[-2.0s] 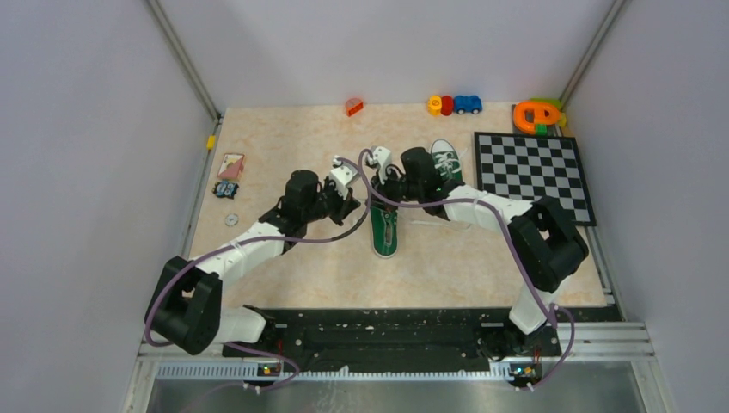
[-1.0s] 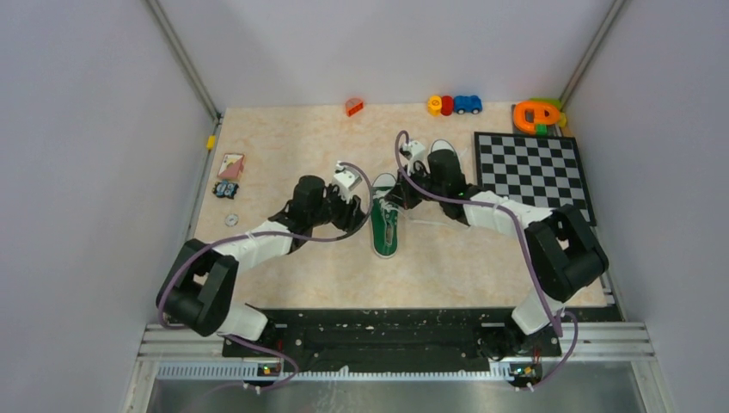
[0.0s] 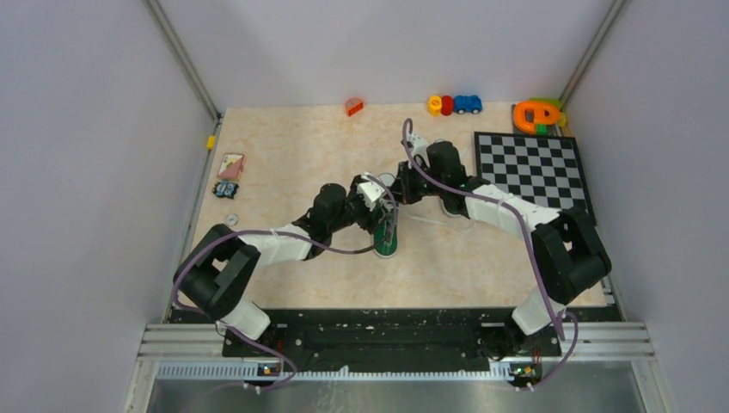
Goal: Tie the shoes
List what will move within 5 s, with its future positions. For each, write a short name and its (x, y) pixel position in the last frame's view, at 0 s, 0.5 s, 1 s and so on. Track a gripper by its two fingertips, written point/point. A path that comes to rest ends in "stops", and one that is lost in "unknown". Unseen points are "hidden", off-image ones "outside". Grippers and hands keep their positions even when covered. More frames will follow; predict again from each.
robot's left gripper: (376, 193)/(390, 212) (368, 188)/(387, 209) (378, 184)/(391, 201) (386, 192)/(391, 200) (389, 198)/(389, 198) (382, 195)/(394, 210) (368, 188)/(390, 207) (378, 187)/(396, 203) (385, 191)/(392, 197) (388, 197)/(388, 197) (386, 199)/(386, 199)
robot's right gripper: (385, 196)/(385, 196) (386, 197)/(386, 197) (385, 195)/(385, 195) (384, 195)/(384, 195) (385, 193)/(385, 193) (385, 192)/(385, 192) (386, 191)/(386, 191) (386, 191)/(386, 191) (386, 191)/(386, 191) (386, 191)/(386, 191) (388, 188)/(398, 187)

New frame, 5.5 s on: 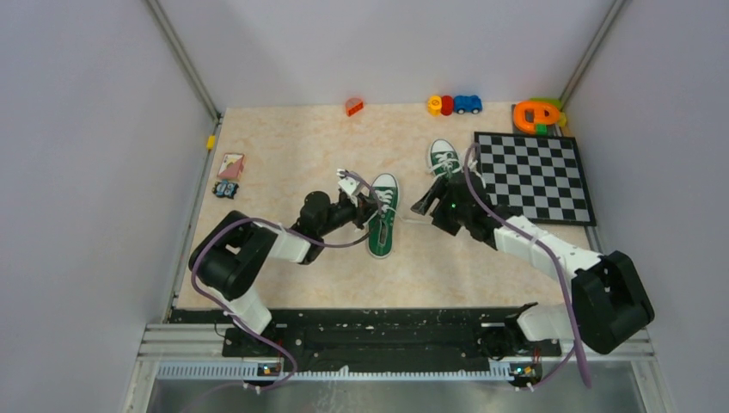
robot's right gripper: (414, 207)/(431, 220) (412, 215)/(415, 231) (410, 211)/(411, 224) (424, 204)/(424, 204) (421, 197)/(421, 197) (401, 187)/(401, 187) (406, 187)/(406, 187) (421, 204)/(421, 204) (407, 183)/(407, 183) (380, 189)/(380, 189) (407, 193)/(407, 193)

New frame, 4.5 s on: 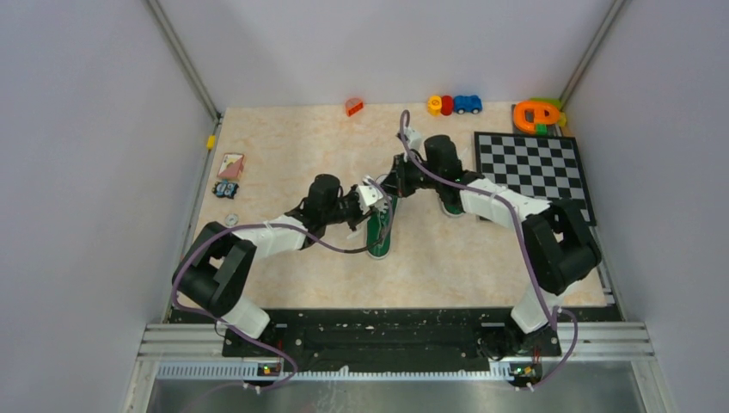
robot's right gripper: (379, 189)/(379, 189) (407, 194)/(407, 194) (396, 183)/(396, 183) (390, 187)/(397, 187) (397, 192)/(409, 193) (410, 196)/(423, 202) (415, 196)/(426, 206) (406, 201)/(412, 215) (397, 196)/(400, 207) (402, 196)/(402, 196) (393, 190)/(393, 190)

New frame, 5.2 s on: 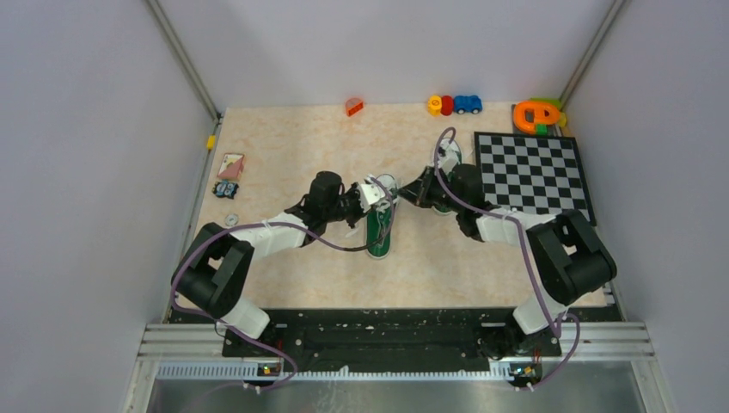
robot's right gripper: (398, 191)/(398, 191) (404, 193)/(404, 193) (390, 189)/(390, 189) (385, 188)/(387, 188) (389, 191)/(393, 190) (371, 179)/(378, 175) (364, 204)/(371, 197) (369, 202)/(369, 202) (387, 194)/(387, 194) (393, 202)/(394, 202) (393, 190)/(394, 190)

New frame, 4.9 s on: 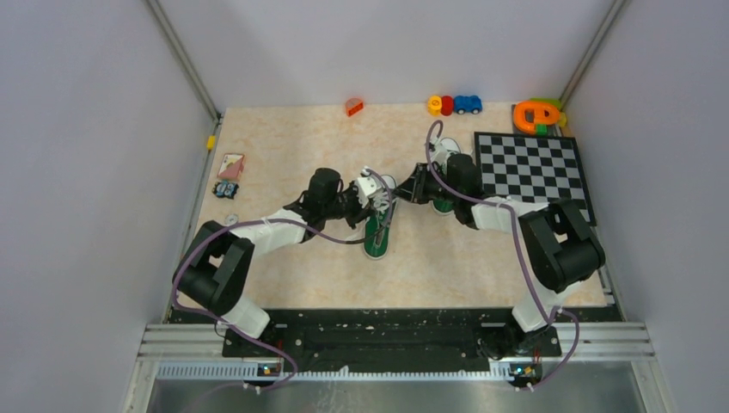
robot's right gripper: (393, 191)/(394, 191) (392, 190)/(393, 190) (386, 195)/(390, 195) (387, 176)/(398, 172) (361, 185)/(368, 178) (364, 205)/(371, 196) (369, 204)/(369, 204) (376, 188)/(376, 188) (387, 169)/(387, 169) (381, 165)/(389, 164) (387, 175)/(397, 174)

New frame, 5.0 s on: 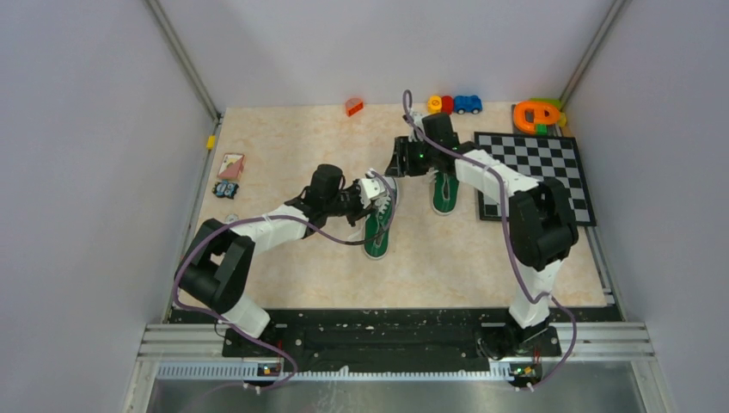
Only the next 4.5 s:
robot's right gripper: (386, 174)/(396, 173) (378, 187)/(387, 186) (383, 189)/(383, 189) (391, 190)/(391, 190) (386, 191)/(387, 191) (383, 190)/(386, 190) (379, 177)/(387, 176) (369, 192)/(377, 189) (362, 194)/(370, 188) (358, 198)/(367, 190)

